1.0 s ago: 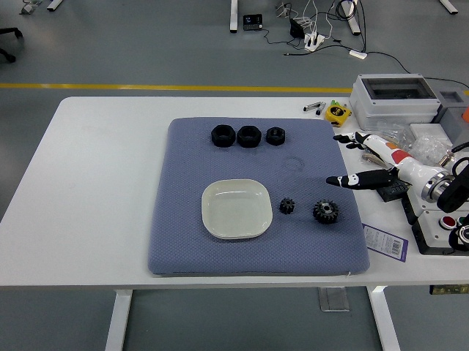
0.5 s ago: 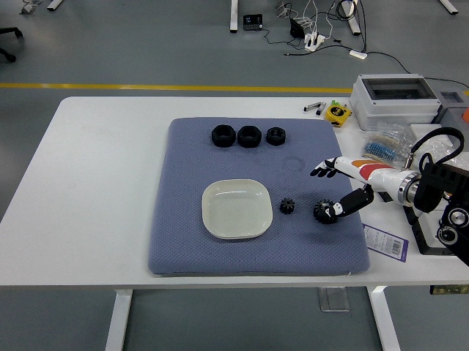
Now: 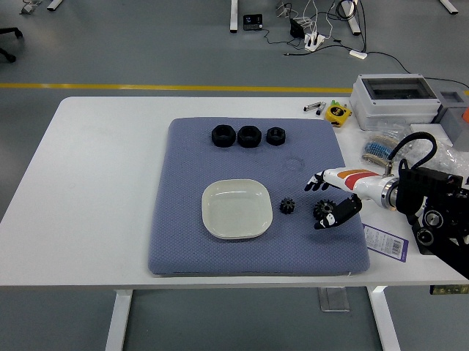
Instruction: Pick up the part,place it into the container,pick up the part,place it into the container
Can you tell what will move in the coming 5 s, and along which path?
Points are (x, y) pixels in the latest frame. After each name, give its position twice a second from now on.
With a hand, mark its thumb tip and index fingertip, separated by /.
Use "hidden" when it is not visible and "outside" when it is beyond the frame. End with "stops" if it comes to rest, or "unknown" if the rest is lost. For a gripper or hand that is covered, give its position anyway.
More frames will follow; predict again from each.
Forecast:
large black gear: (326, 211) (326, 211) (327, 211) (321, 208) (291, 195) (244, 199) (243, 210) stops
white and black robot hand: (315, 227)/(305, 189) (319, 230)/(309, 197) (326, 225)/(317, 203) (322, 221)/(312, 199) (292, 211)/(280, 186) (245, 213)/(229, 185) (247, 215)/(219, 172) (270, 203)/(244, 156) (291, 214)/(272, 180) (296, 216)/(281, 189) (291, 215)/(279, 195)

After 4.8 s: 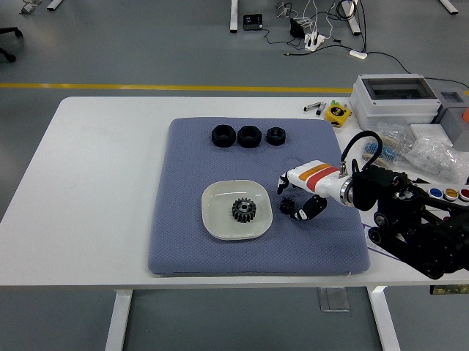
small black gear: (287, 205) (287, 205) (288, 205) (269, 184) (241, 197) (224, 210) stops
white and black robot hand: (292, 216)/(278, 192) (291, 214)/(280, 198) (293, 213)/(281, 201) (273, 192)/(261, 181) (257, 209)/(236, 179) (249, 213)/(223, 167) (253, 167)/(239, 117) (279, 123)/(268, 79) (317, 116)/(290, 97) (339, 118)/(310, 116) (353, 118)/(320, 116)

